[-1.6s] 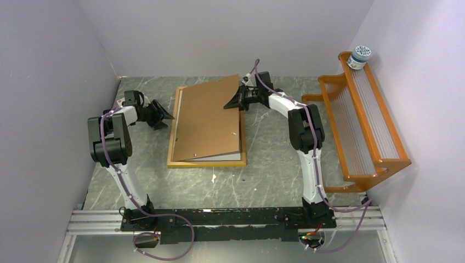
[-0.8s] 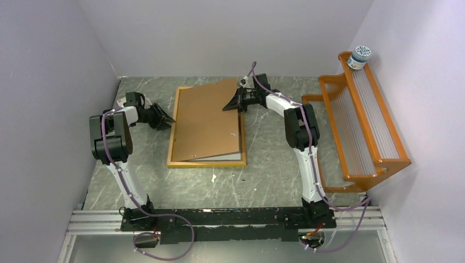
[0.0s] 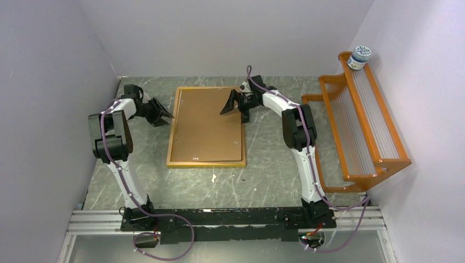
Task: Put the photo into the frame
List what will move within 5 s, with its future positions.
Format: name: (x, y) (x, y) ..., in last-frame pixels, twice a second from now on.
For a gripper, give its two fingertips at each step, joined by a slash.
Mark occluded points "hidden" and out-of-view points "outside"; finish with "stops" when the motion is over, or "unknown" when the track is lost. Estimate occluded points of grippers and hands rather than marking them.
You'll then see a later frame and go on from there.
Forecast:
robot's left gripper: (168, 123)/(173, 117) (170, 125)/(175, 118) (173, 125)/(178, 117) (171, 127)/(179, 117) (171, 131)/(178, 122) (171, 133)/(179, 125) (171, 133)/(179, 125) (171, 133)/(179, 126) (172, 134)/(179, 127) (172, 135)/(180, 127) (174, 143)/(180, 136)
robot's right gripper: (221, 114)/(232, 123) (225, 116)/(238, 123) (226, 114)/(240, 119) (236, 113)/(253, 116) (236, 133)/(254, 132) (236, 143)/(251, 138) (236, 144)/(252, 139) (238, 145)/(250, 141) (242, 142)/(247, 141) (242, 141)/(248, 141) (241, 136)/(252, 136)

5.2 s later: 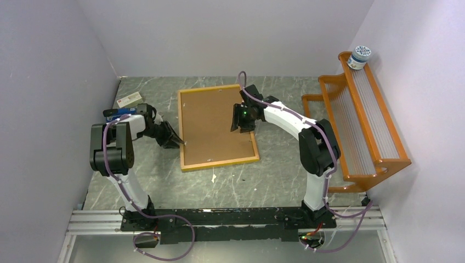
robot's left gripper: (180, 146)/(183, 142) (185, 148)/(187, 146) (188, 149)/(188, 148) (187, 149)/(188, 148) (187, 149)/(187, 148) (183, 145)/(185, 144) (175, 131)/(185, 124) (177, 133)/(187, 126) stops
robot's right gripper: (232, 131)/(240, 132) (204, 146)/(208, 147) (192, 144)/(196, 146) (189, 142)/(193, 144) (188, 141)/(192, 143) (192, 128)/(199, 131) (234, 94)/(249, 99) (240, 101)/(256, 102) (239, 103)/(254, 103) (243, 103)/(250, 103) (246, 103)/(249, 103)

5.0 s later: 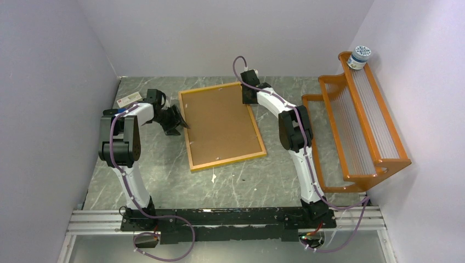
brown backing board: (219, 124) (219, 124) (219, 124) (219, 124) (219, 124) (219, 124) (220, 125) (223, 129) (226, 131) stops
wooden picture frame: (219, 126) (219, 126) (219, 126) (219, 126) (219, 126) (219, 126) (220, 126) (223, 130) (226, 133) stops
robot's left gripper: (180, 134)/(188, 127) (177, 132)/(187, 125) (173, 116)/(185, 109) (175, 107)/(187, 102) (176, 107)/(188, 103) (181, 106)/(184, 105) (182, 105)/(184, 105) (185, 109)/(187, 109) (187, 117)/(192, 117) (186, 117)/(196, 115) (185, 117)/(195, 112)
robot's right gripper: (246, 103)/(249, 103) (245, 104)/(256, 105) (248, 116)/(259, 118) (248, 118)/(259, 120) (248, 121)/(258, 122) stops

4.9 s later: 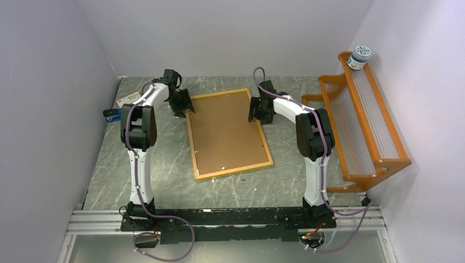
brown backing board: (226, 131) (225, 135) (222, 142) stops
wooden picture frame: (226, 133) (225, 136) (222, 144) stops
robot's left gripper: (185, 117)/(195, 113) (188, 116)/(197, 111) (188, 120)/(197, 115) (181, 129)/(189, 124) (181, 133)/(189, 129) (183, 131)/(191, 127) stops
robot's right gripper: (250, 121)/(262, 123) (249, 127)/(260, 131) (252, 138)/(266, 143) (248, 102)/(264, 103) (236, 107)/(250, 102) (240, 111)/(251, 105) (240, 107)/(251, 102) (239, 105)/(250, 101) (236, 104)/(250, 100) (236, 104)/(252, 101) (239, 95)/(256, 95)

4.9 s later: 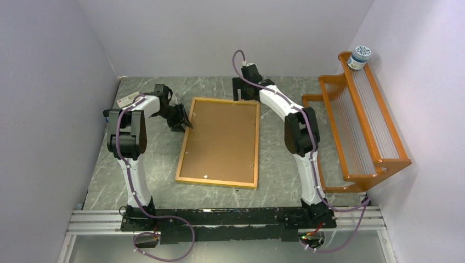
brown backing board: (222, 141) (222, 141) (221, 139) (213, 135) stops
wooden picture frame: (222, 142) (222, 142) (221, 141) (213, 136) stops
robot's left gripper: (186, 131)/(192, 128) (183, 131)/(191, 126) (190, 125)/(196, 121) (194, 109)/(199, 105) (181, 107)/(194, 102) (150, 115)/(167, 106) (153, 148)/(167, 136) (159, 146)/(171, 136) stops
robot's right gripper: (237, 98)/(254, 97) (254, 113)/(270, 117) (246, 134)/(261, 140) (232, 146)/(246, 150) (233, 150)/(250, 154) (246, 126)/(263, 130) (251, 106)/(267, 110) (247, 114)/(260, 114) (249, 113)/(257, 111) stops

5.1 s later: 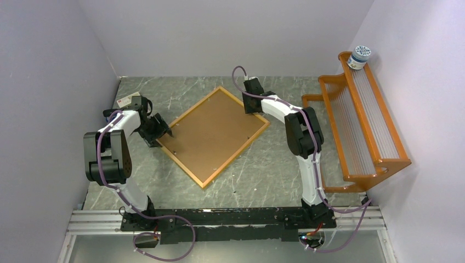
robot's left gripper: (162, 146)/(173, 136) (165, 144)/(176, 133) (170, 139)/(180, 129) (151, 144)/(168, 134) (161, 156)/(172, 150) (159, 157)/(170, 151) (161, 155)/(166, 152) (161, 153)/(164, 152) (155, 147)/(166, 141) (154, 123)/(167, 117) (168, 117)/(178, 112)
robot's right gripper: (249, 111)/(256, 110) (249, 116)/(259, 117) (253, 133)/(264, 135) (256, 136)/(267, 138) (257, 139)/(268, 142) (257, 137)/(266, 140) (256, 135)/(265, 137) (255, 135)/(265, 137) (255, 135)/(265, 137) (258, 136)/(271, 139) (255, 155)/(269, 161)

